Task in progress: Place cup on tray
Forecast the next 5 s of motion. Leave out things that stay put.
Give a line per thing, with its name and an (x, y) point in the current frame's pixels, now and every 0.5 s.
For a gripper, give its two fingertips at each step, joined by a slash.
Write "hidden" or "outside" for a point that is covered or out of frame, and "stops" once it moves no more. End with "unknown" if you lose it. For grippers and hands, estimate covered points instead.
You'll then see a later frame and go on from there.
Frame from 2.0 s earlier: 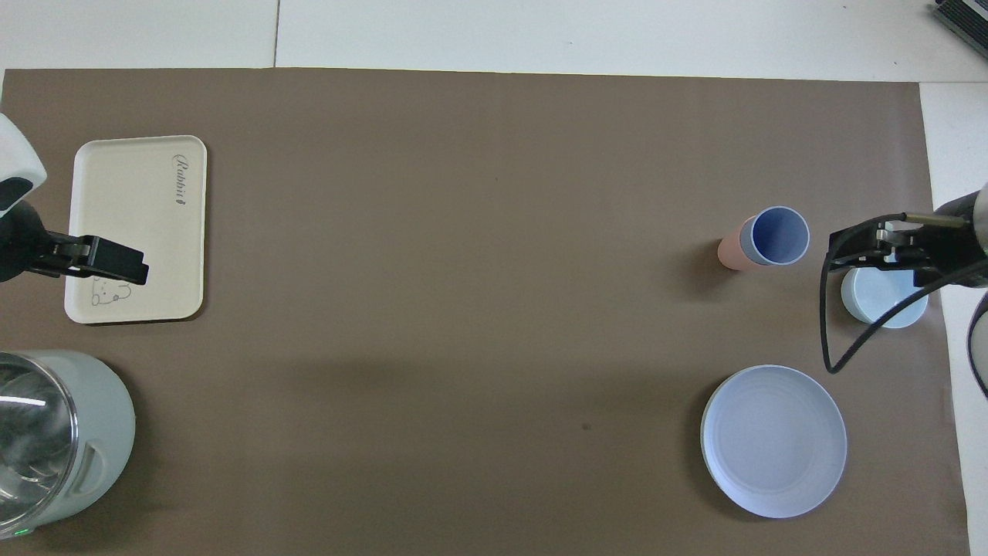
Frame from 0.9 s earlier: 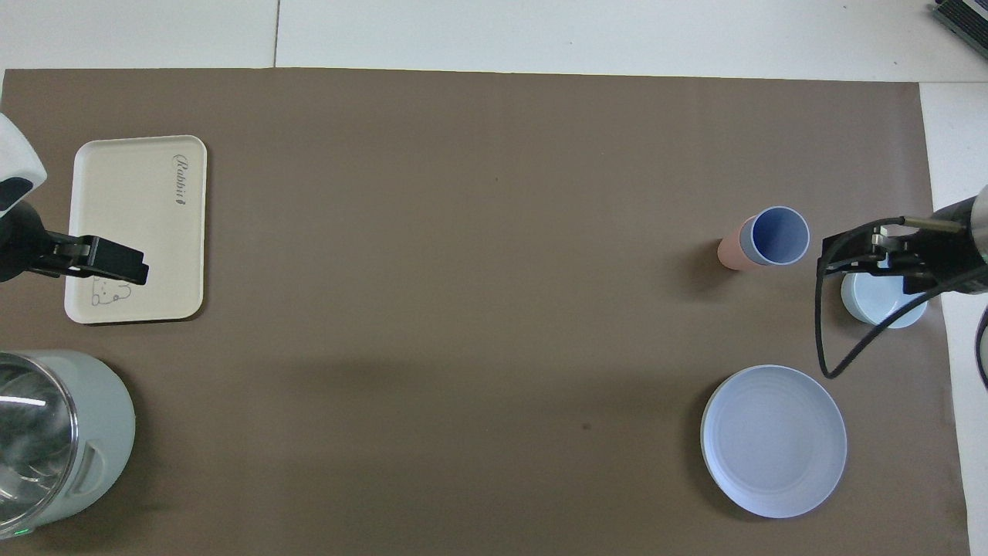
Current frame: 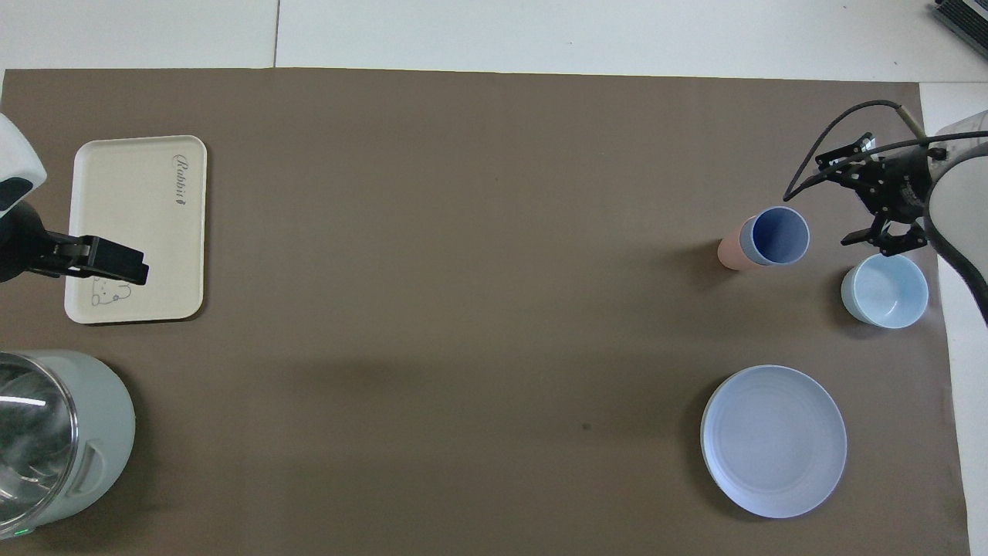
blue cup: (770, 239) (770, 239) (770, 239) (764, 242) (756, 243) (734, 252) (706, 256) (641, 253) (569, 255) (535, 258) (529, 259)
pink cup: (752, 246) (752, 246) (752, 246) (746, 247) (739, 248) (718, 256) (694, 261) (637, 259) (575, 262) (545, 267) (541, 269)
robot's left gripper: (143, 272)/(62, 266) (143, 272)/(62, 266) (143, 272)/(62, 266) (143, 272)/(62, 266) (143, 272)/(62, 266) (143, 272)/(62, 266) (143, 272)/(62, 266) (144, 272)/(63, 266) (251, 246)/(178, 269) (396, 208)/(330, 259) (499, 219)/(442, 264)
robot's right gripper: (845, 237)/(807, 185) (834, 230)/(807, 178) (791, 242)/(772, 192) (760, 260)/(743, 212) (744, 270)/(729, 220) (714, 281)/(700, 239) (678, 291)/(660, 244) (624, 302)/(610, 248) (565, 310)/(557, 249) (538, 310)/(532, 248) (542, 310)/(536, 249)

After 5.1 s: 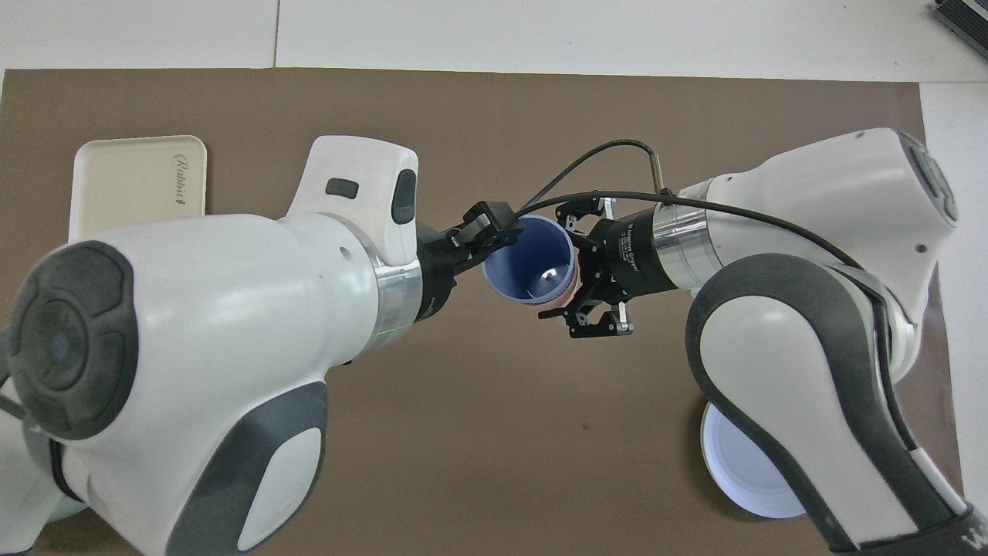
blue cup: (529, 259) (530, 259) (507, 242) (326, 179) (186, 207) (137, 219) (115, 229) (121, 232) stops
pink cup: (542, 269) (542, 268) (548, 261) (604, 236) (702, 228) (726, 238) (736, 248) (736, 252) (736, 256) (737, 257) (741, 249)
robot's left gripper: (507, 227)/(451, 270) (502, 259)/(490, 267) (451, 240)/(448, 243) (305, 189)/(302, 193) (168, 208)/(165, 210) (79, 211)/(76, 212) (93, 226)/(90, 227) (110, 220)/(76, 227) (110, 199)/(42, 196) (153, 220)/(76, 205) (181, 245)/(99, 234)
robot's right gripper: (544, 310)/(537, 249) (544, 309)/(538, 249) (548, 302)/(543, 241) (599, 275)/(598, 215) (691, 263)/(690, 207) (720, 267)/(719, 218) (716, 273)/(716, 228) (722, 271)/(722, 227) (720, 281)/(720, 237) (721, 282)/(722, 238) (753, 280)/(752, 227)

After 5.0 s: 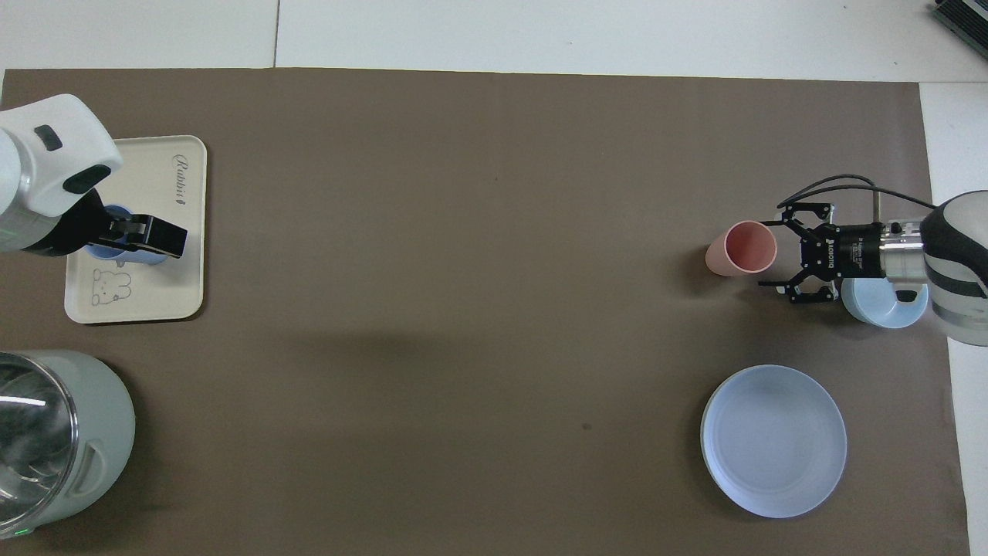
robot's left gripper: (180, 245)/(99, 234) (177, 249)/(96, 239) (165, 257)/(83, 251) (136, 275)/(50, 268) (118, 278)/(33, 274) (106, 278)/(21, 276) stops
robot's right gripper: (755, 280)/(754, 227) (831, 283)/(806, 235) (833, 302)/(774, 281) (856, 269)/(776, 264) (890, 258)/(805, 252) (891, 258)/(805, 253) (908, 242)/(821, 234) (922, 273)/(833, 264) stops

